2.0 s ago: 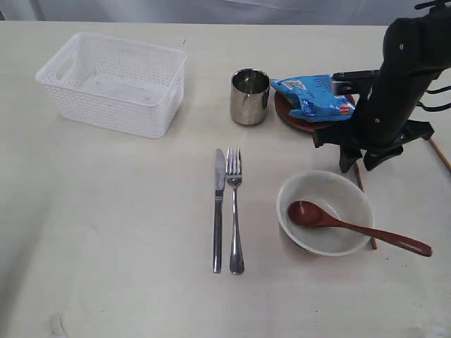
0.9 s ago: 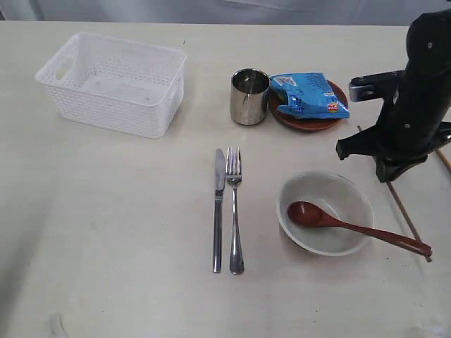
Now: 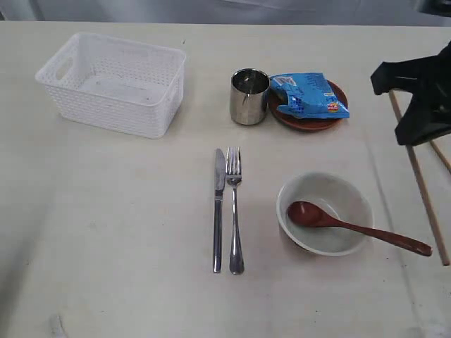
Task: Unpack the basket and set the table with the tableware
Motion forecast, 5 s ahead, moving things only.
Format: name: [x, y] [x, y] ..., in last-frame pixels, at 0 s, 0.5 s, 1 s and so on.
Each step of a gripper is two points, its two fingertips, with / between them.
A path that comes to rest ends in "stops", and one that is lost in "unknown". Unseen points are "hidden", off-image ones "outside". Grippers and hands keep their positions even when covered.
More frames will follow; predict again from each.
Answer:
brown wooden chopstick: [417, 175] [364, 195] [338, 210] [330, 222] [322, 225] [316, 225] stops
robot's right gripper: [404, 137]/[409, 137] [344, 173]/[349, 174] [328, 188]/[332, 189] [324, 199]/[328, 200] [314, 212]/[319, 212] [299, 200]/[331, 203] [392, 160]/[429, 162] outside [440, 191]/outside [440, 189]/outside outside

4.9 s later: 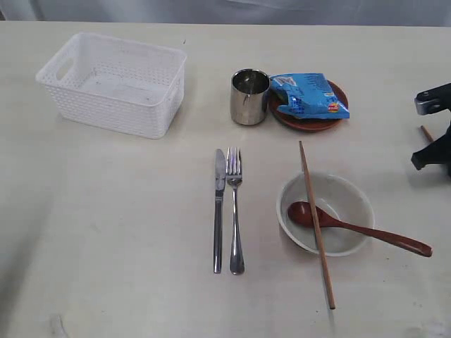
brown wooden chopstick: [448, 164] [445, 165] [436, 167] [421, 169] [386, 186] [353, 208] [344, 214] [335, 219] [329, 222] stops
robot's right gripper: outside [442, 187]/[445, 186] [431, 176]/[434, 176] [415, 154]/[419, 154] [352, 185]/[356, 186] [355, 195]/[359, 196] [345, 207]/[349, 207] [328, 210]/[333, 210] [323, 202]/[327, 202] [321, 199]/[325, 199] [309, 198]/[338, 202]

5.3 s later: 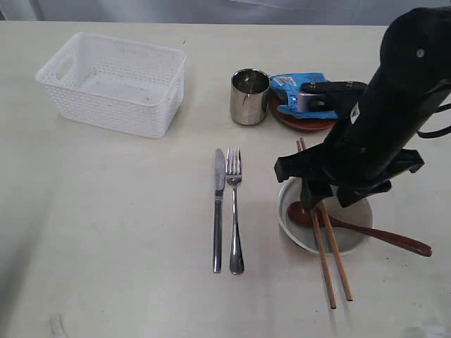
robot's right gripper: [303, 203]/[340, 201] [298, 217]/[335, 210] [304, 214]/[331, 209] [305, 220]/[333, 214] [311, 218]/[327, 215] [299, 221]/[339, 213] [293, 188]/[337, 179] [347, 113]/[347, 113] outside outside outside

